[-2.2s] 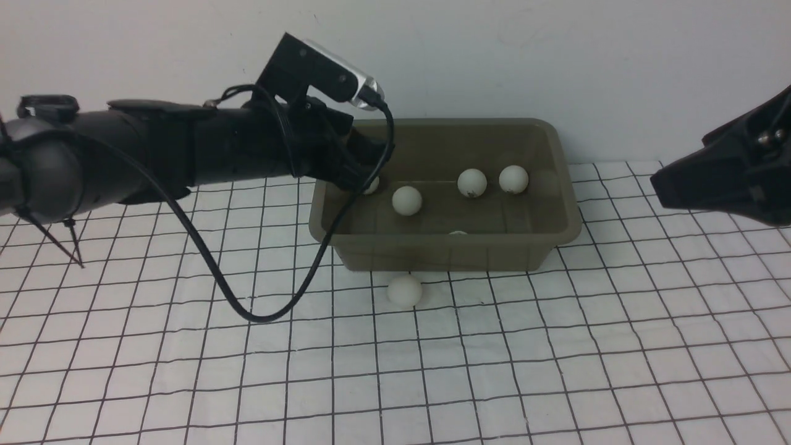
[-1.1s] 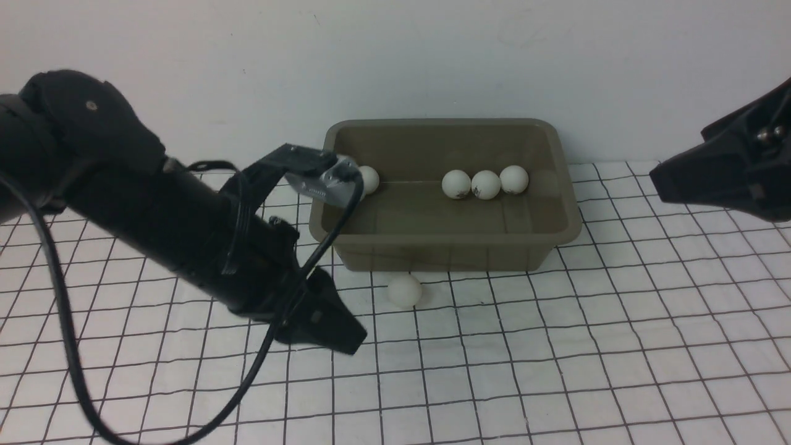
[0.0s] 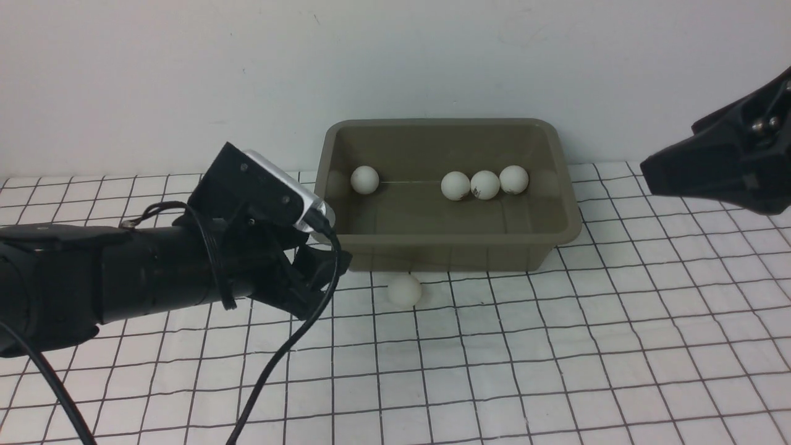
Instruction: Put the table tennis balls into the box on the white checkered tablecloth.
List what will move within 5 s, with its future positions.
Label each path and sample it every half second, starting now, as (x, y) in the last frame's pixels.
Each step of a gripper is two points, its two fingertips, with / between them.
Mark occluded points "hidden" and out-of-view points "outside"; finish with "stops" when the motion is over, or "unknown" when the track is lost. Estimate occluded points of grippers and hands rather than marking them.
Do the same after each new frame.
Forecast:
robot's left gripper: (315, 237)/(347, 262) (347, 338)/(375, 359) (229, 329)/(266, 348) (230, 208)/(269, 231) (274, 236)/(306, 264) (244, 186)/(283, 199) (251, 199)/(289, 210) (337, 210)/(367, 234) (371, 261)/(409, 281) (386, 315)/(423, 334) (394, 309)/(430, 324)
robot's right gripper: (651, 172)/(693, 140) (651, 168)/(693, 136) (651, 159)/(693, 126) (650, 154)/(693, 122) (650, 152)/(693, 120) (649, 139)/(693, 107) (649, 138)/(693, 107) (649, 138)/(694, 107) (654, 139)/(699, 106) stops

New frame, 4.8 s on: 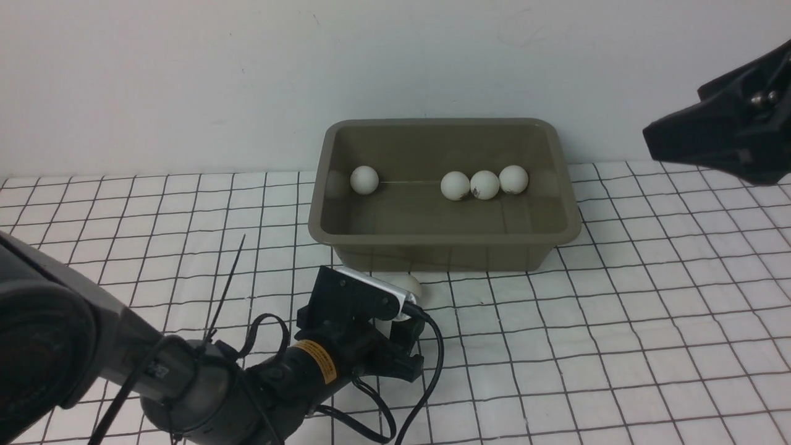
white table tennis ball: (404, 290) (404, 290) (404, 290) (404, 290) hidden (393, 282) (396, 279) (403, 264) (394, 204) hidden (396, 183)
robot's left gripper: (390, 314)/(426, 330) (398, 301)/(434, 317) (398, 288)/(435, 300) (395, 286)/(424, 295) (396, 288)/(420, 295) (377, 296)/(402, 304) (390, 277)/(415, 288) (396, 276)/(421, 287) (390, 195)/(418, 206) (378, 141)/(406, 152) (385, 180)/(405, 197)
robot's right gripper: (654, 138)/(700, 104) (653, 137)/(698, 103) (649, 137)/(694, 104) (648, 137)/(692, 103) (648, 136)/(692, 101) (646, 134)/(690, 99) (642, 133)/(685, 97) stops

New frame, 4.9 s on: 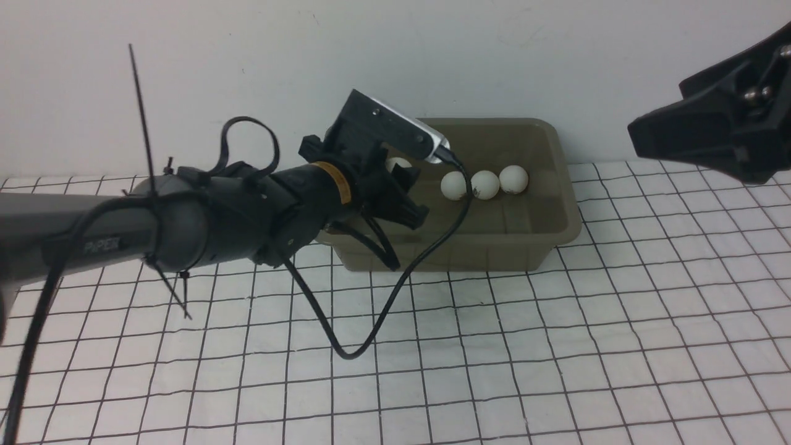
white table tennis ball: (398, 171) (387, 235) (412, 228) (437, 222) (455, 218) (465, 214) (471, 213) stops
robot's left gripper: (392, 178)/(413, 193) (334, 146)/(377, 169) (194, 76)/(259, 103) (25, 65)/(112, 98) stops
robot's right gripper: (639, 133)/(681, 98) (638, 118)/(682, 81) outside outside outside outside outside outside outside outside outside

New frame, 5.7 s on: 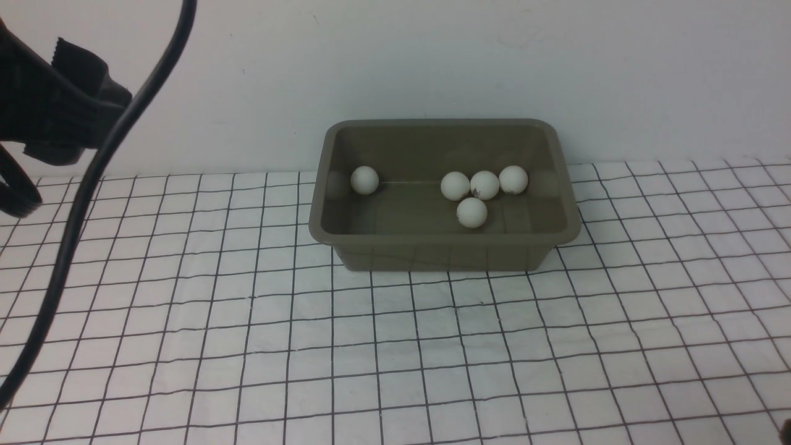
robot's left gripper: (25, 66)/(112, 99) (25, 66)/(112, 99) outside/(90, 89) outside outside outside outside outside stops

